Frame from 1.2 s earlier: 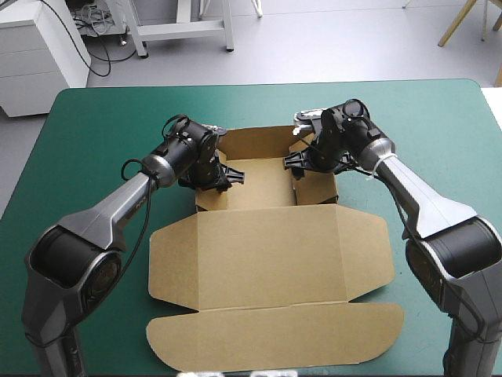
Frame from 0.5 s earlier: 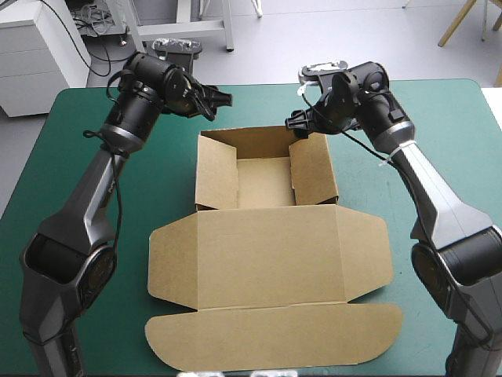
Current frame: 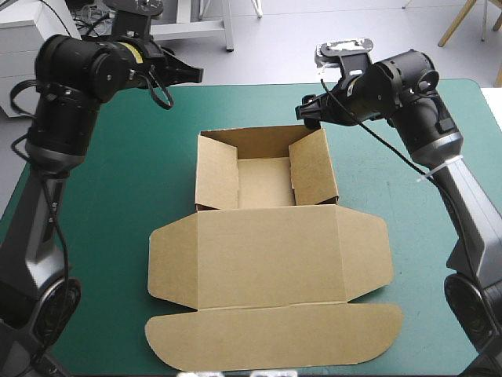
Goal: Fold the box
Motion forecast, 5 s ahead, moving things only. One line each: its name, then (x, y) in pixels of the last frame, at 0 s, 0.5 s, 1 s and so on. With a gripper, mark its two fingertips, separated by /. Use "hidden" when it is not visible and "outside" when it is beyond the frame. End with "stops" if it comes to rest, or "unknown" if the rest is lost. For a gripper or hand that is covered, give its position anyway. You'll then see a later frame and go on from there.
brown cardboard box: (271, 248) (271, 248) (271, 248) (278, 246) (311, 234) (361, 223) (410, 213) (449, 204) stops
left gripper: (168, 53)/(172, 57) (128, 131)/(129, 137) (90, 208)/(91, 214) (80, 220)/(81, 226) (82, 221)/(84, 227) (83, 221)/(85, 227) (85, 221)/(87, 228) (86, 221)/(89, 228) (90, 218)/(93, 223) (98, 246)/(100, 252) (110, 281)/(113, 287)
right gripper: (309, 126)/(317, 126) (305, 165)/(330, 159) (307, 179)/(337, 173) (320, 175)/(336, 171) (338, 156)/(344, 155) outside outside outside (493, 110)/(499, 111) (427, 162)/(432, 159) (426, 221)/(431, 218)

